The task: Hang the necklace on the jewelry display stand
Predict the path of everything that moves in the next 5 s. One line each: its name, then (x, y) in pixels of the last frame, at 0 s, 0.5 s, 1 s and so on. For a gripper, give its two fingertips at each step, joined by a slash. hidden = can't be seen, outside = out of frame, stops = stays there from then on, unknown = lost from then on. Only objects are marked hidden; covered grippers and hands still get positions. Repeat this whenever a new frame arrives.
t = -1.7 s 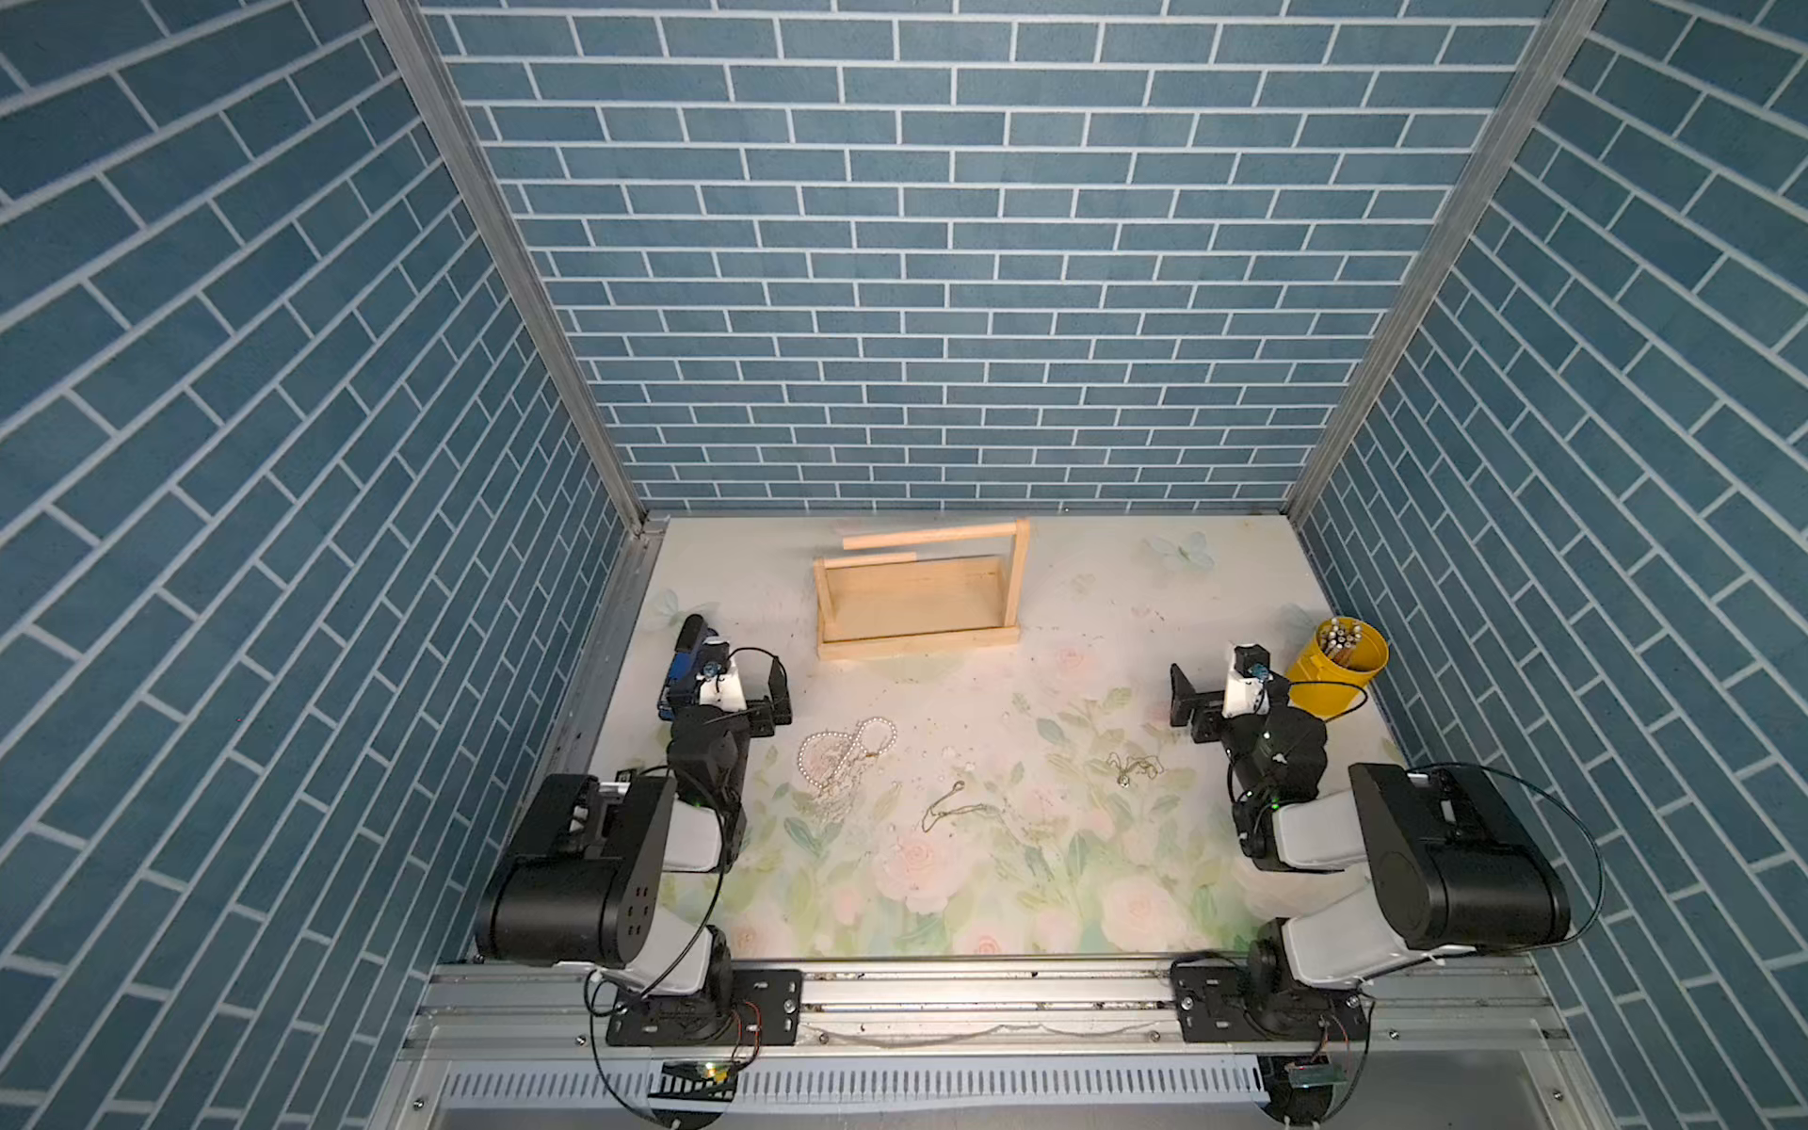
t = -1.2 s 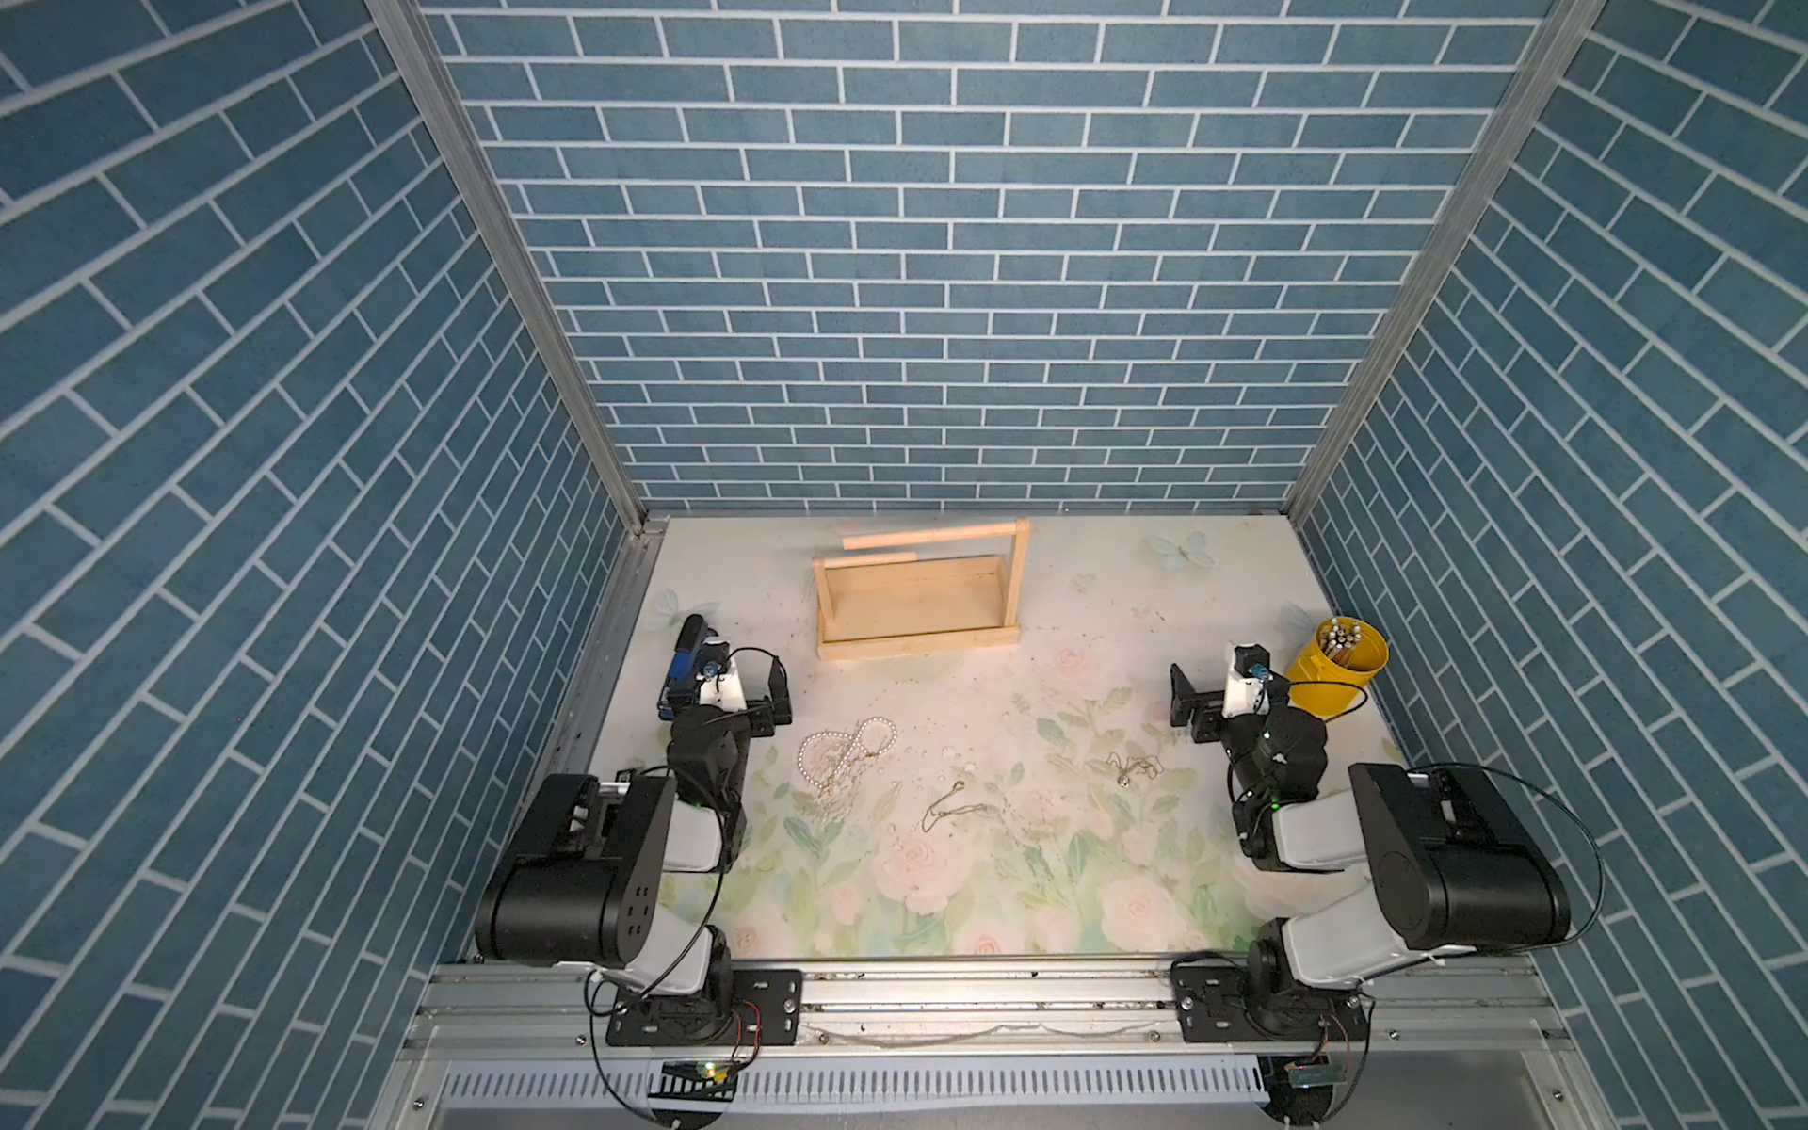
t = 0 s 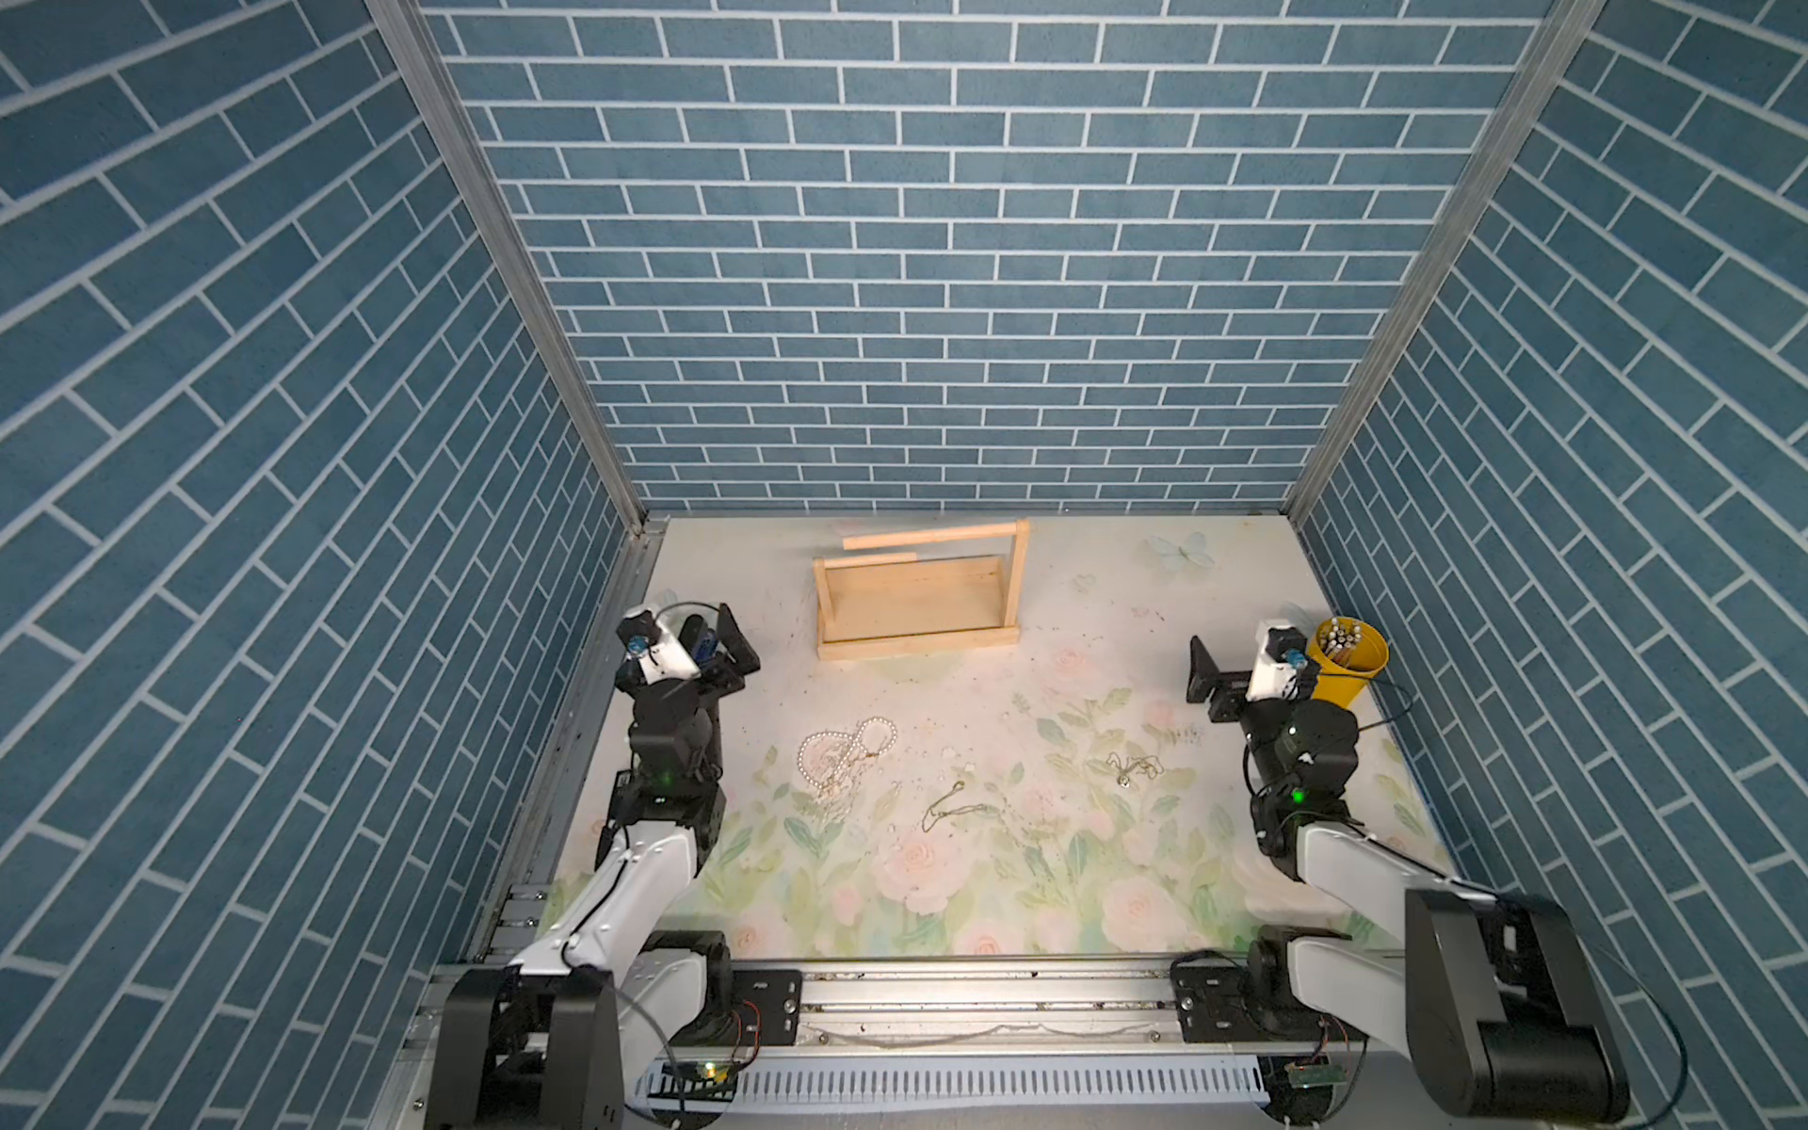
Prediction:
robot's left gripper: (655, 635)/(727, 610) (763, 689)/(822, 665) (969, 781)/(1033, 810) (989, 784)/(1053, 813) (985, 783)/(1050, 809) (976, 781)/(1041, 807) (971, 784)/(1037, 809) (961, 785)/(1028, 809) (957, 781)/(1026, 805) (970, 793)/(1031, 813) (979, 792)/(1030, 807)
robot's right gripper: (1196, 641)/(1269, 638) (1154, 682)/(1202, 691) (1081, 758)/(1121, 758) (1100, 758)/(1124, 758) (1100, 774)/(1124, 772) (1098, 785)/(1100, 785) (1046, 814)/(1047, 813) (1033, 819)/(1039, 817) (1047, 770)/(1076, 766) (1091, 766)/(1121, 764) (1108, 767)/(1125, 766)

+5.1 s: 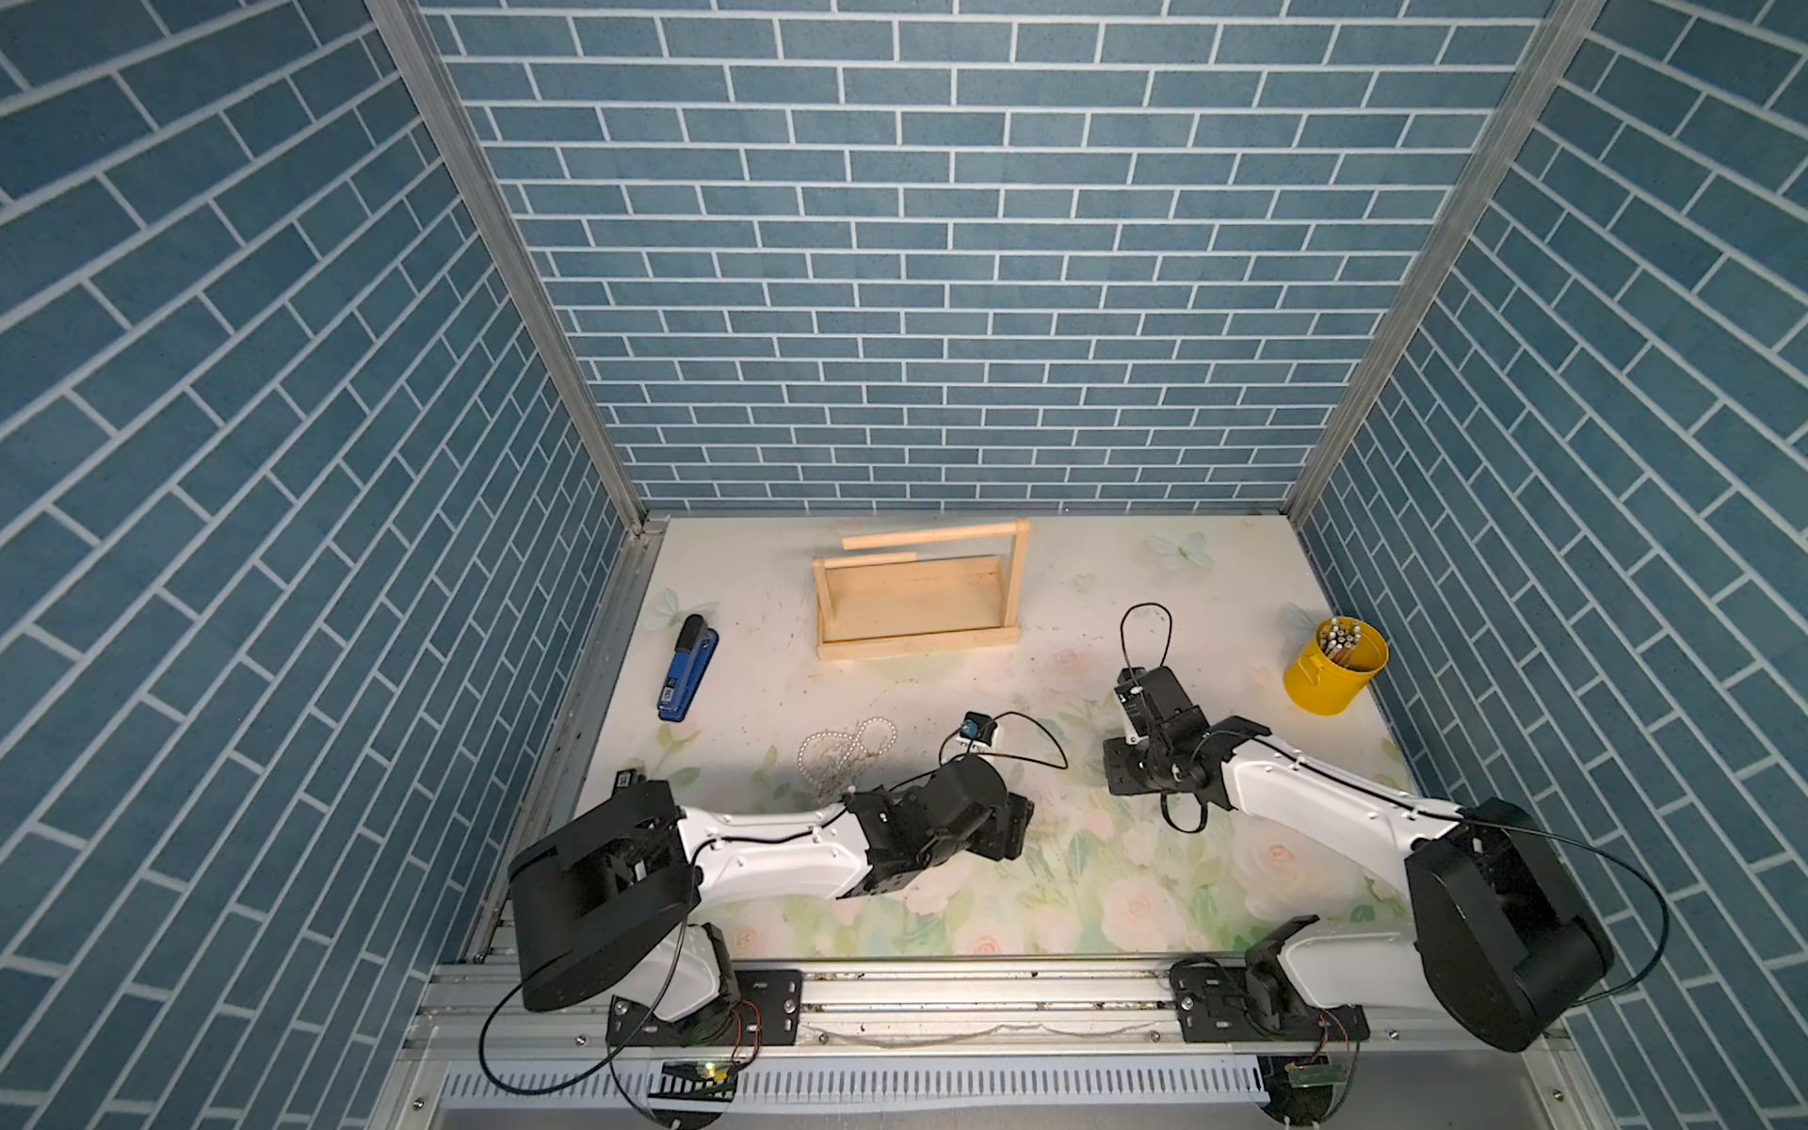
robot's left gripper: (981, 793)/(1031, 808) (980, 794)/(1031, 810) (968, 772)/(1022, 789) (959, 737)/(1006, 762) (1019, 755)/(1040, 769) (1073, 757)/(1089, 768) (1069, 746)/(1079, 751) (1074, 740)/(1089, 748) (1072, 729)/(1080, 732) (1093, 725)/(1105, 733) (1067, 699)/(1068, 700)
robot's right gripper: (1112, 767)/(1129, 766) (1117, 792)/(1125, 791) (1093, 774)/(1101, 772) (1078, 731)/(1087, 729) (1080, 740)/(1088, 737) (1079, 724)/(1088, 722) (1086, 721)/(1095, 719) (1088, 720)/(1097, 718) (1089, 719)/(1098, 717) (1090, 718)/(1099, 716) (1111, 718)/(1120, 716)

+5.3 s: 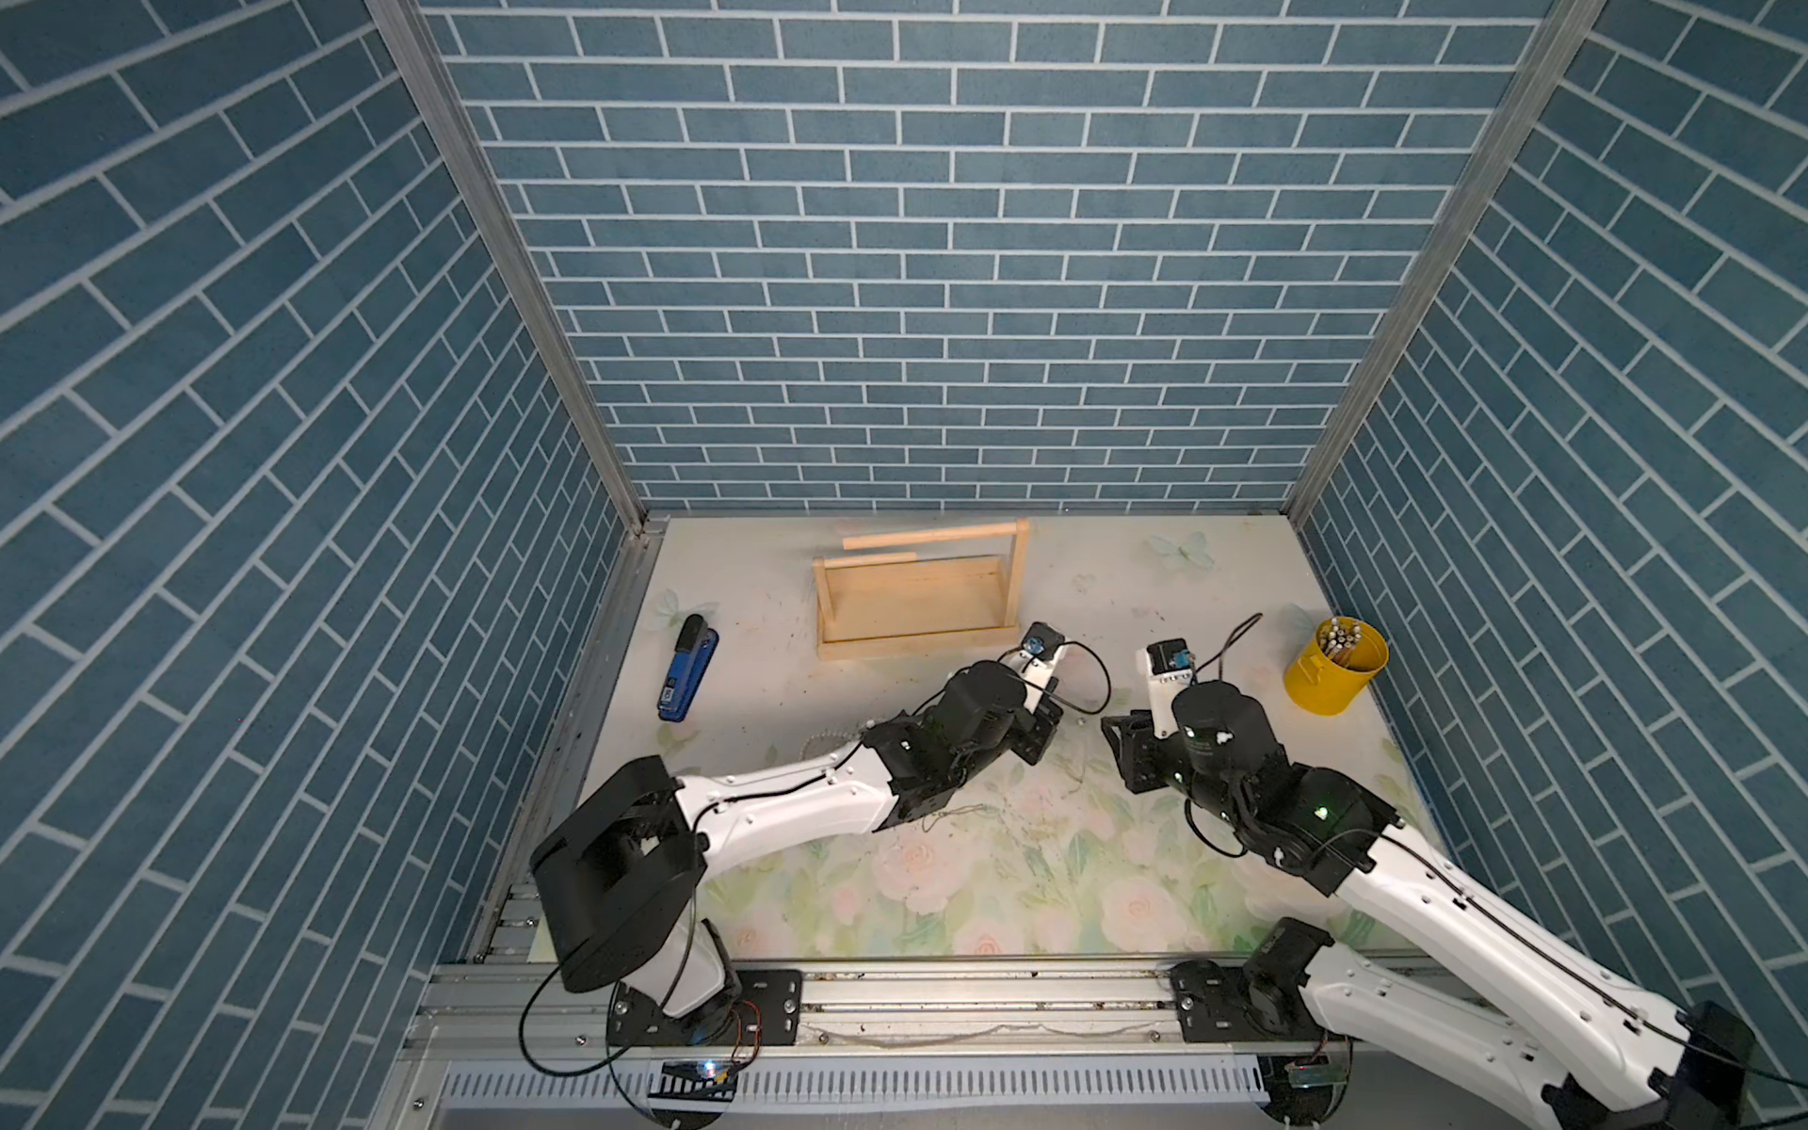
thin chain necklace with pendant: hidden hidden (1033, 773) (1040, 767) (1039, 760) (1033, 759) (1011, 759) (982, 773) (979, 774) (994, 757) (990, 758)
robot's left gripper: (1054, 682)/(1055, 682) (1044, 678)/(1045, 679) (1050, 684)/(1051, 685) (1055, 694)/(1056, 695) (1032, 702)/(1033, 703) (1017, 704)/(1018, 705) (1005, 709)/(1006, 710) (1001, 686)/(1002, 687) (1007, 678)/(1008, 679) (1021, 667)/(1022, 668) (1029, 677)/(1030, 677)
robot's right gripper: (1103, 723)/(1130, 718) (1079, 745)/(1113, 734) (1061, 744)/(1090, 727) (1040, 708)/(1064, 690) (1063, 673)/(1064, 672) (1060, 675)/(1060, 675) (1045, 683)/(1046, 681) (1035, 718)/(1055, 705) (1014, 745)/(1033, 724) (1024, 765)/(1042, 741) (1006, 759)/(1022, 735)

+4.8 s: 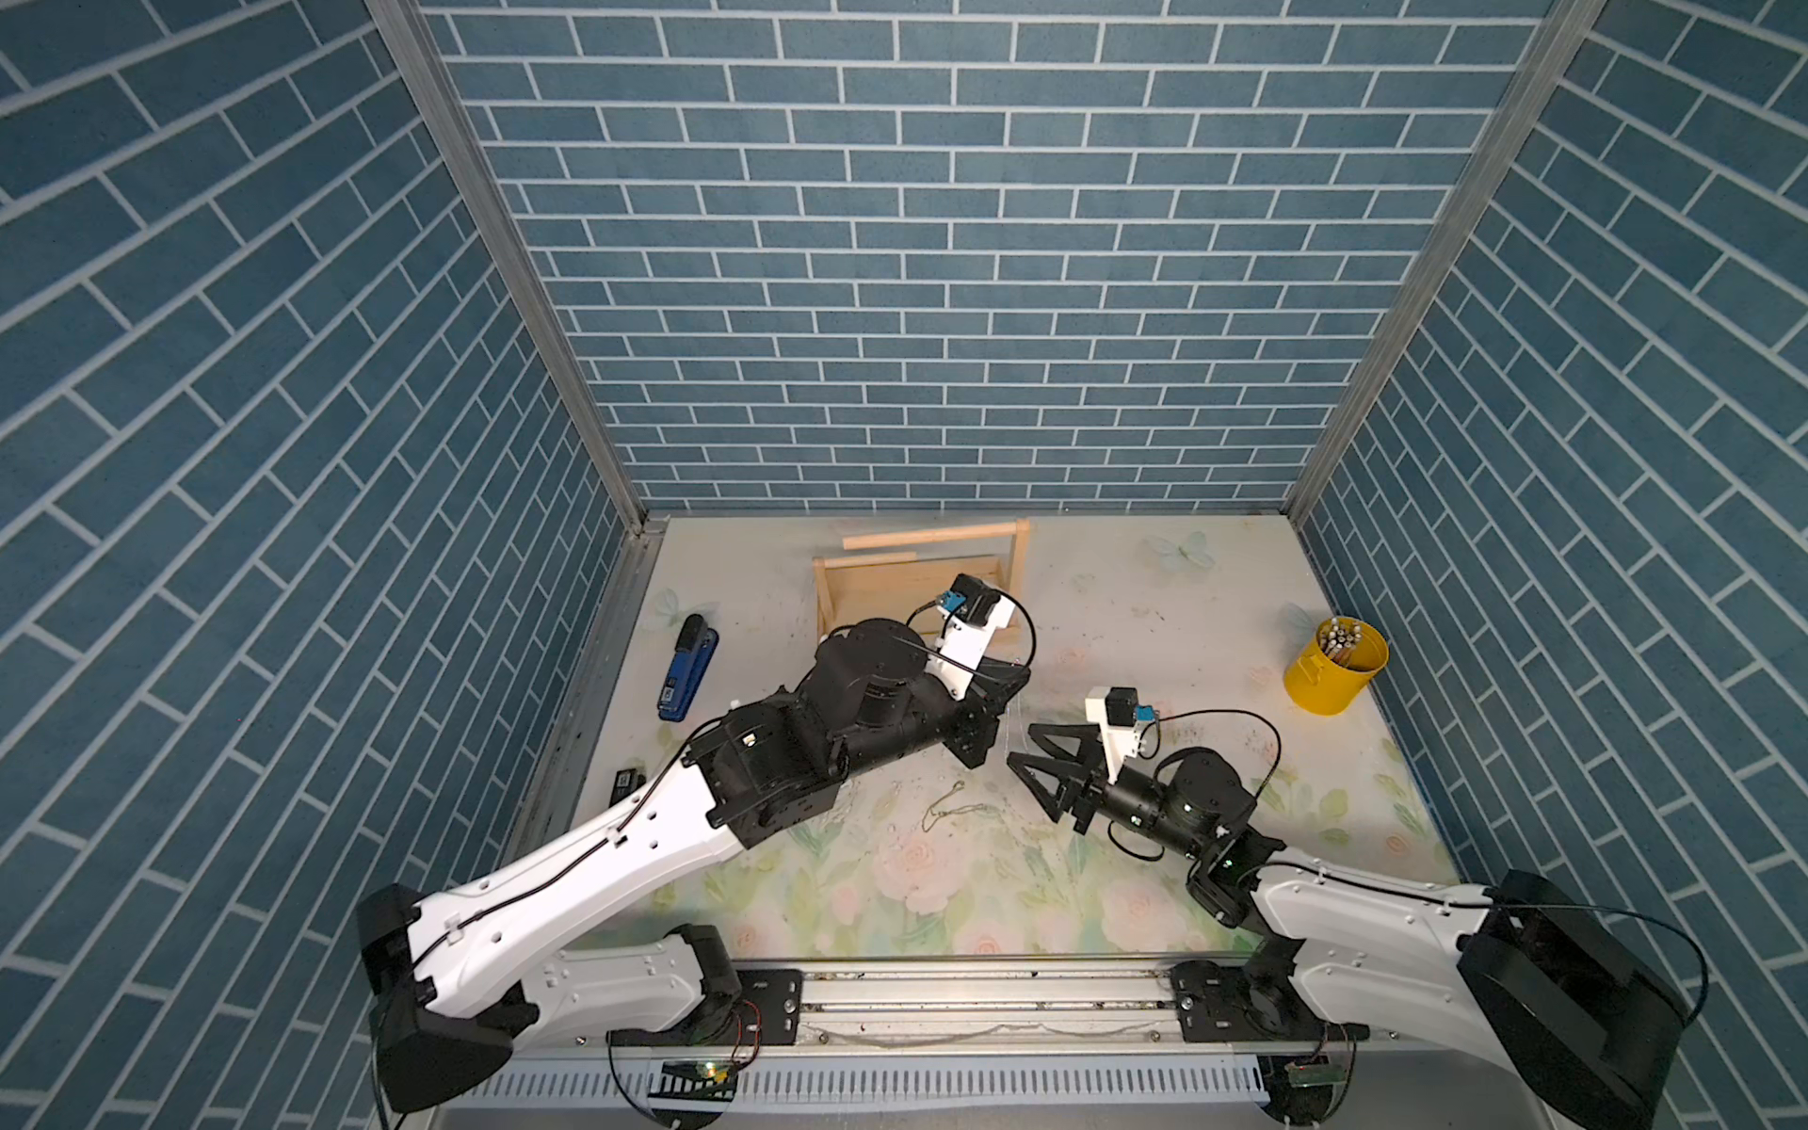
robot's left gripper: (1026, 673)/(1026, 673) (1033, 682)/(1034, 683) (1031, 683)/(1031, 684) (1034, 688)/(1035, 688) (1031, 692)/(1032, 692) (1028, 701)/(1029, 701) stops
robot's right gripper: (1011, 759)/(1029, 732) (1003, 748)/(1017, 729) (1011, 775)/(1026, 749) (999, 769)/(1014, 745) (991, 777)/(1007, 747) (1009, 781)/(1022, 748) (1007, 772)/(1018, 754) (1005, 779)/(1017, 756) (1011, 783)/(1024, 759) (1001, 775)/(1007, 766) (995, 772)/(997, 770)

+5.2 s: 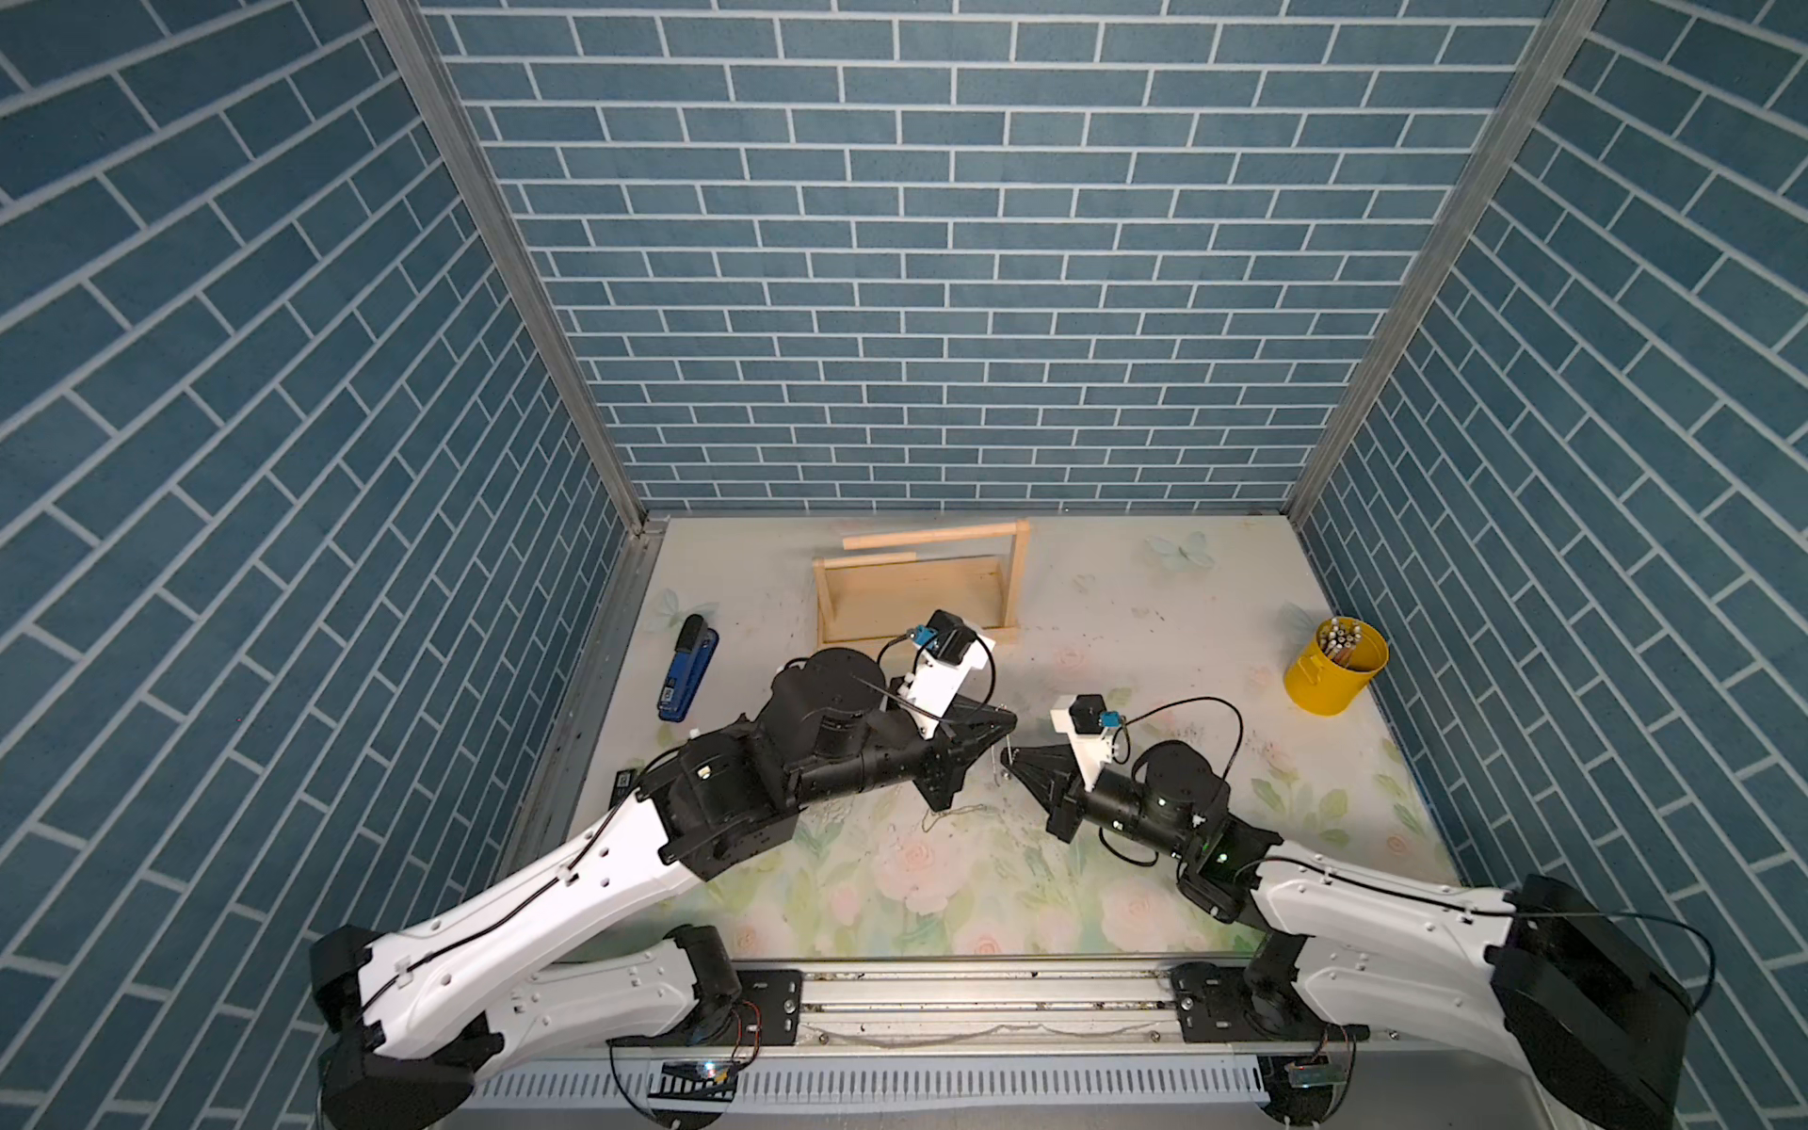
thin chain necklace with pendant: (1003, 768) (1018, 756) (1021, 747) (1041, 729) (1012, 738) stops
robot's left gripper: (1013, 720)/(1014, 721) (983, 755)/(1005, 777) (956, 729)/(995, 767) (940, 739)/(976, 771) (994, 694)/(1016, 712) (990, 689)/(1002, 698) (989, 689)/(1009, 705) (1002, 684)/(1020, 699) (1004, 687)/(1025, 704) (1017, 685)/(1028, 694) (1003, 682)/(1004, 682)
robot's right gripper: (1003, 757)/(1004, 756) (1020, 699)/(1022, 698) (1013, 701)/(1015, 699) (1025, 666)/(1026, 664) (1001, 686)/(1002, 684) (1001, 691)/(1003, 689) (1007, 693)/(1008, 691) (1020, 688)/(1022, 687) (1021, 685)/(1023, 684) (1018, 684)/(1020, 682) (1007, 685)/(1035, 661)

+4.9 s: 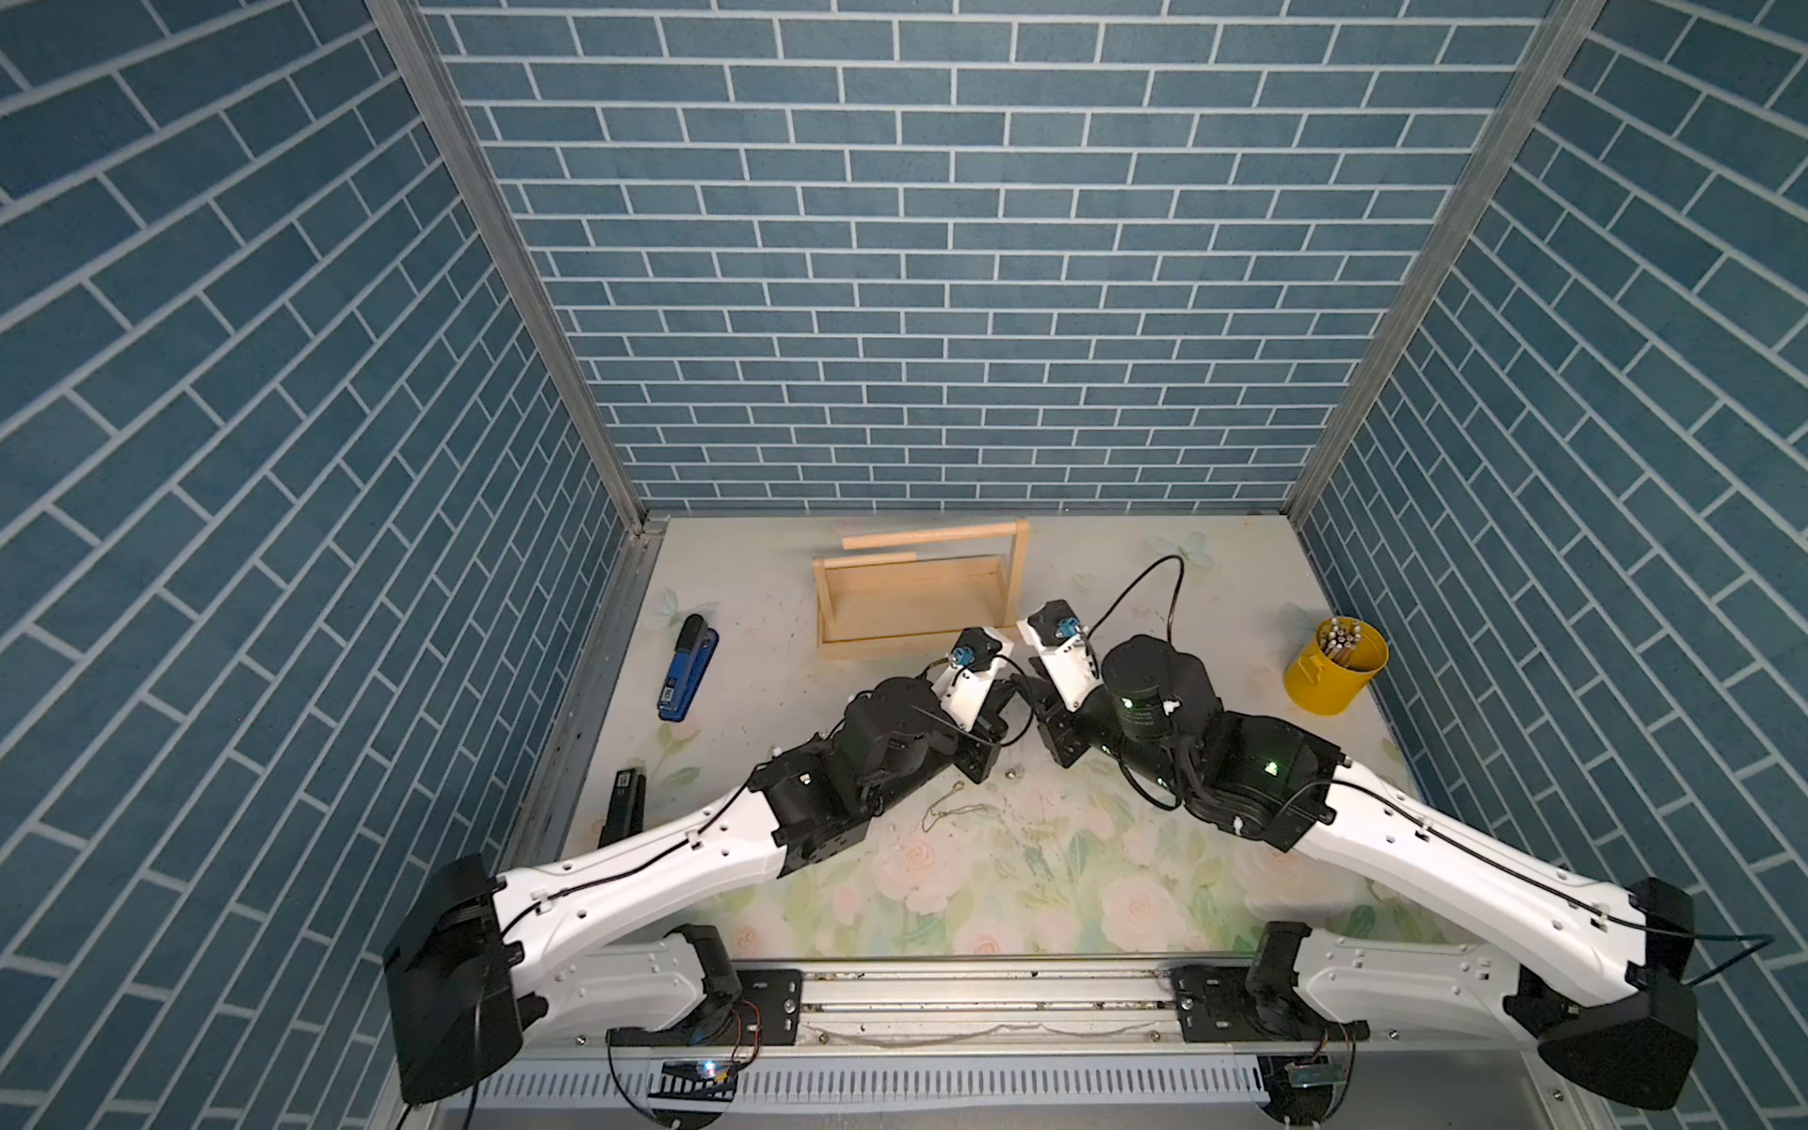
thin chain necklace with pendant: (1014, 734) (994, 743) (989, 746) (989, 748) (963, 734) (904, 695) (850, 610) (846, 594) (863, 587) (883, 589) (944, 580)
robot's left gripper: (1013, 685)/(1014, 685) (995, 664)/(995, 664) (989, 676)/(990, 677) (990, 682)/(990, 683) (970, 687)/(971, 687) (912, 676)/(913, 676) (845, 610)/(846, 610) (832, 571)/(832, 571) (844, 557)/(845, 557) (894, 556)/(894, 556) (941, 557)/(941, 557)
robot's right gripper: (1012, 681)/(1030, 666) (989, 712)/(1018, 682) (981, 708)/(997, 691) (980, 704)/(991, 692) (982, 681)/(982, 680) (880, 607)/(882, 606) (830, 542)/(831, 541) (820, 515)/(821, 514) (826, 500)/(827, 499) (880, 500)/(881, 499) (935, 496)/(935, 495)

